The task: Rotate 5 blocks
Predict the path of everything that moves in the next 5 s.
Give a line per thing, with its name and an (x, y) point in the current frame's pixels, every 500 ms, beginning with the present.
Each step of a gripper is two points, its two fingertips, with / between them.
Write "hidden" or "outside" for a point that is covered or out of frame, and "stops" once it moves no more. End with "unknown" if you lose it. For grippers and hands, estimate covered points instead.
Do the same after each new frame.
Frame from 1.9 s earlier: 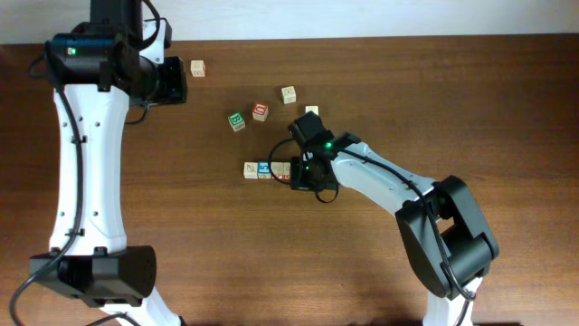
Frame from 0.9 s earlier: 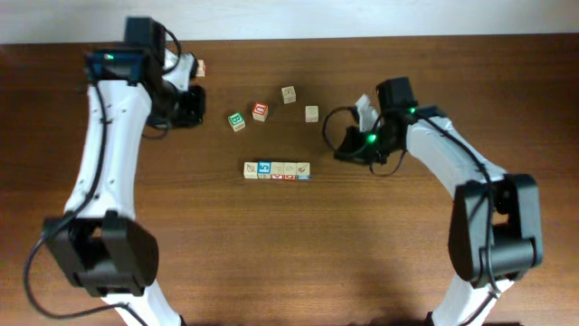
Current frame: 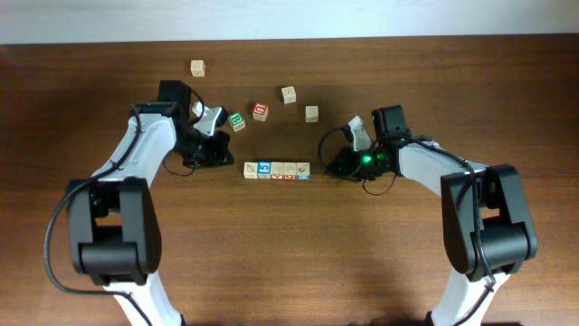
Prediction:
wooden block with line drawing: (251, 170) (251, 170) (251, 170) (251, 170) (252, 170) (252, 170) (251, 170) (250, 170) (245, 170) (240, 170) (236, 169)
blue number 5 block: (264, 170) (264, 170) (264, 170) (265, 170) (265, 170) (265, 170) (265, 170) (263, 169) (257, 168) (252, 167) (246, 166)
wooden block with red Y side: (277, 170) (277, 170) (277, 170) (278, 170) (278, 170) (278, 170) (277, 170) (276, 169) (270, 168) (264, 166) (259, 164)
wooden block with red side: (289, 170) (289, 170) (289, 170) (291, 170) (291, 170) (291, 170) (290, 170) (288, 169) (283, 166) (277, 164) (271, 162)
wooden block with blue side: (303, 170) (303, 170) (303, 170) (304, 170) (304, 170) (304, 170) (303, 169) (301, 168) (296, 165) (290, 162) (285, 160)
robot's left gripper: (230, 160)/(230, 160) (234, 164)/(234, 164) (237, 167)/(237, 167) (241, 167)/(241, 167) (241, 169)/(241, 169) (241, 168)/(241, 168) (241, 168)/(241, 168) (240, 168)/(240, 168) (238, 168)/(238, 168) (231, 168)/(231, 168) (229, 168)/(229, 168)
robot's right gripper: (327, 170)/(327, 171) (327, 170)/(327, 170) (327, 170)/(327, 170) (327, 171)/(327, 171) (327, 171)/(327, 171) (326, 166)/(326, 166) (312, 169)/(313, 169) (310, 166)/(310, 166) (306, 165)/(306, 165) (297, 159)/(297, 159) (291, 155)/(291, 155)

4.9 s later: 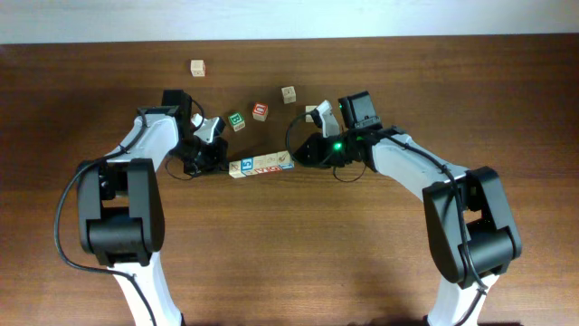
wooden block with line drawing: (236, 169) (235, 169) (233, 169) (235, 170) (241, 171) (244, 172) (245, 172) (247, 173) (248, 174) stops
wooden block with red Y side: (260, 165) (256, 163) (252, 161) stops
wooden block with red side: (272, 162) (267, 160) (262, 157) (257, 155) (252, 155) stops
wooden block with blue side: (286, 160) (279, 156) (272, 152) (265, 150) (256, 149) (254, 149) stops
robot's left gripper: (229, 168)/(229, 168) (226, 169)/(226, 169) (225, 169)/(225, 169) (225, 170)/(225, 170) (229, 170)/(229, 170) (234, 169)/(234, 169) (234, 170)/(234, 170) (236, 170)/(236, 170) (237, 171)/(237, 171) stops
robot's right gripper: (292, 158)/(293, 158) (285, 153)/(285, 153) (274, 148)/(274, 148) (269, 146)/(269, 146) (262, 148)/(262, 148) (258, 148)/(258, 148) stops

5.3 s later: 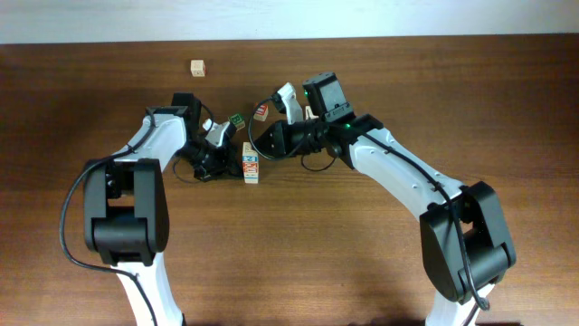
robot's left gripper: (241, 175)/(241, 175) (244, 174)/(244, 174) (221, 164)/(221, 164) (214, 166)/(214, 166) (214, 166)/(214, 166) (207, 154)/(207, 154) (127, 111)/(182, 110) (111, 126)/(175, 128) stops
robot's right gripper: (254, 148)/(254, 148) (254, 148)/(254, 148) (254, 148)/(254, 148) (254, 148)/(254, 148) (252, 145)/(253, 145) (254, 131)/(255, 131) (342, 136)/(391, 125) (388, 168)/(446, 168) (428, 125)/(485, 126) (424, 196)/(471, 198) (422, 196)/(468, 198)

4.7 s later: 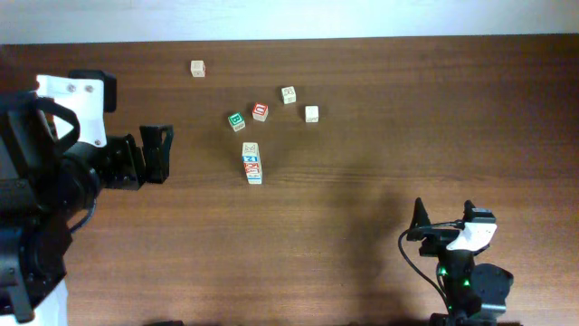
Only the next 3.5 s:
robot's left gripper: (111, 127)/(175, 128) (111, 127)/(175, 128) (113, 147)/(176, 147) (121, 165)/(180, 173) (137, 205)/(188, 207) stops

